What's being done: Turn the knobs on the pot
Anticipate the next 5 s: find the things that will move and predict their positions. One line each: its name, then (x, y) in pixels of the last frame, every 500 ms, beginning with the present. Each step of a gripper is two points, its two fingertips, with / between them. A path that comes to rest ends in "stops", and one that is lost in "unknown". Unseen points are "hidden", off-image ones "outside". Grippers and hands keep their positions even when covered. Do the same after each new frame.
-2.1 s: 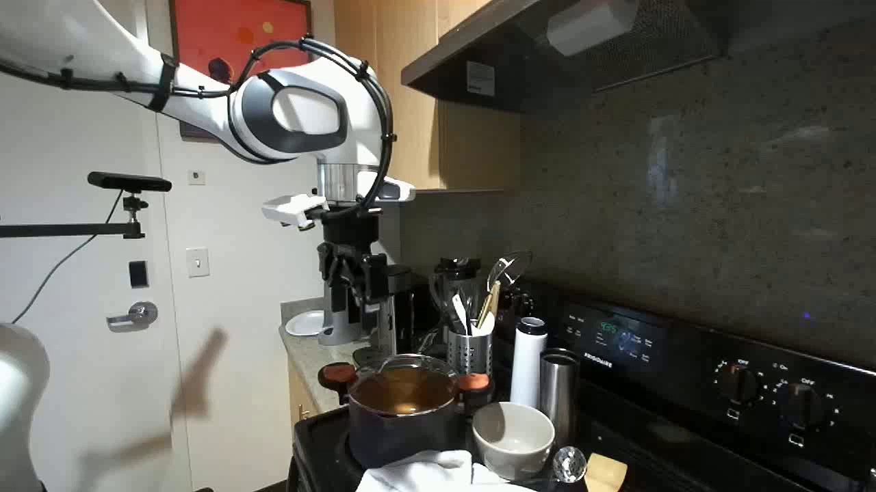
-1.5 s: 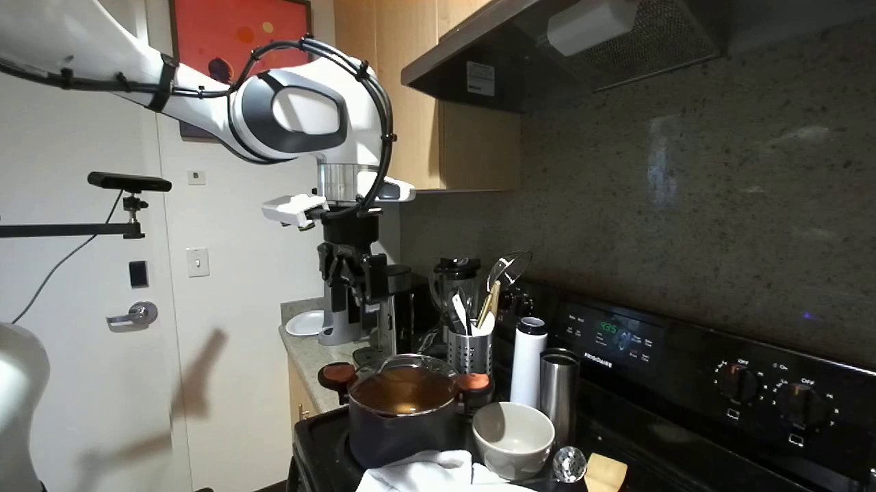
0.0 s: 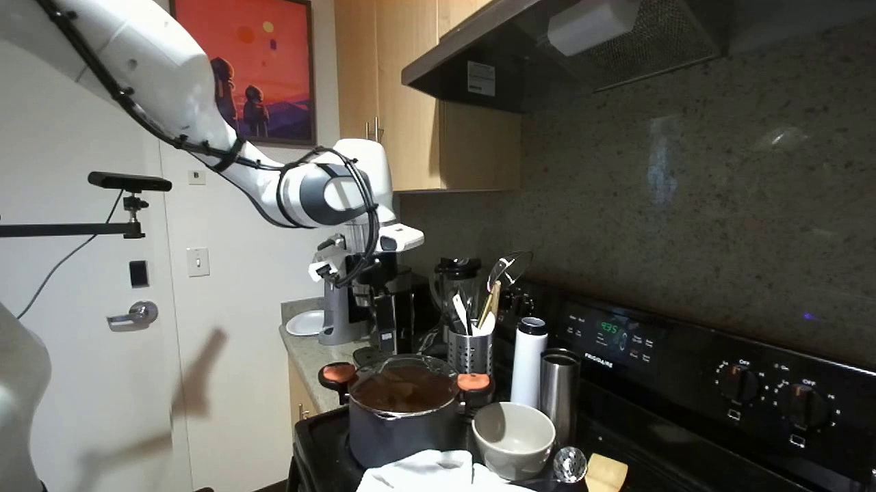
orange pot knob: (339, 372) (339, 372) (339, 372) (339, 372) (339, 373) (339, 374) (336, 374) (334, 374) (331, 374) (327, 376) (322, 376)
gripper: (390, 349)/(384, 330) (432, 361)/(431, 340) (466, 376)/(466, 355) (473, 381)/(472, 362) (481, 379)/(480, 370) (482, 377)/(482, 373) (480, 375)/(479, 371) (479, 373)/(476, 370) (475, 371)/(469, 369) (472, 371)/(466, 369) (468, 371)/(461, 369)

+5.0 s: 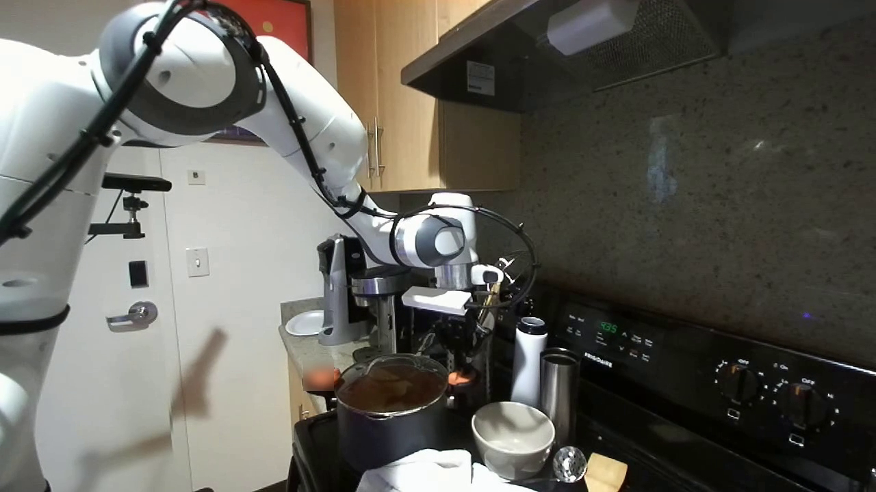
gripper: (468, 371)/(461, 369) (469, 373)/(462, 370) (479, 359)/(455, 352) (451, 330)/(423, 321) (376, 321)/(361, 312) (324, 351)/(325, 336) (323, 374)/(326, 354) (323, 383)/(326, 362) (322, 382)/(323, 371) stops

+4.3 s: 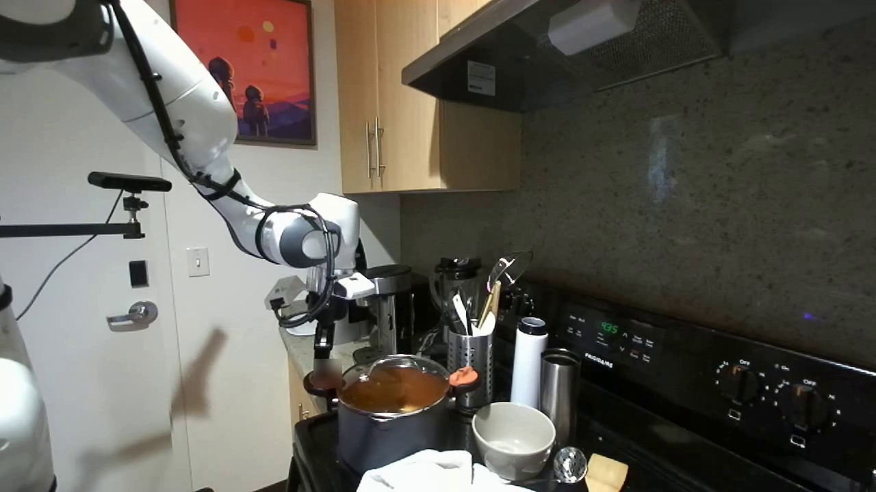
dark pot with glass lid: (393, 411) (393, 411) (394, 411) (396, 411) (398, 411) (402, 411) (408, 411) stops
orange pot knob: (324, 376) (326, 377) (327, 378) (328, 379) (331, 379) (336, 377) (342, 376) stops
orange pot knob: (464, 376) (465, 376) (465, 376) (466, 376) (468, 376) (473, 378) (479, 380) stops
gripper: (322, 377)/(322, 373) (322, 377)/(323, 373) (323, 376)/(326, 372) (325, 376)/(329, 373) (326, 376)/(331, 372) (328, 374)/(334, 371) (341, 370)/(348, 367) stops

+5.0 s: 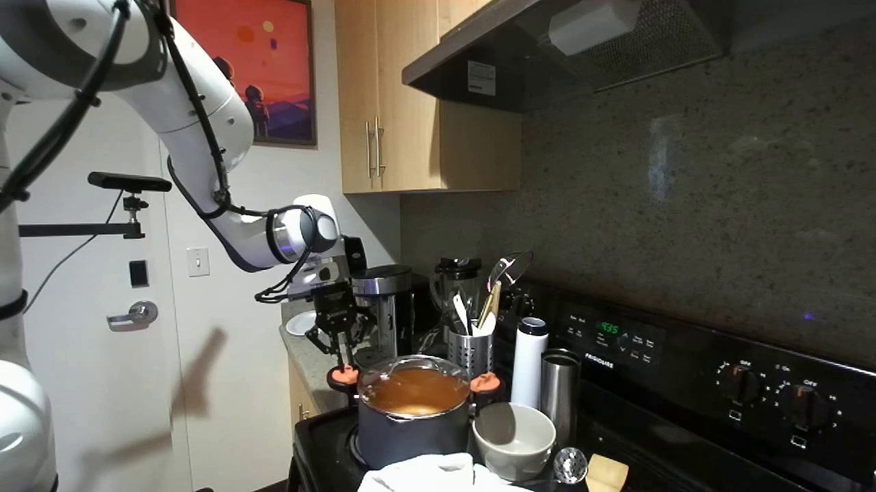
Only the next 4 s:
dark pot with glass lid: (413, 411) (420, 413) (427, 414) stops
orange pot knob: (485, 381) (491, 382) (498, 382) stops
gripper: (344, 369)/(352, 366) (349, 369)/(358, 366) (371, 369)/(379, 367) (333, 369)/(357, 362) (339, 346)/(373, 333) (363, 336)/(386, 323) (400, 346)/(411, 332) (412, 357)/(418, 343) (414, 349)/(418, 334)

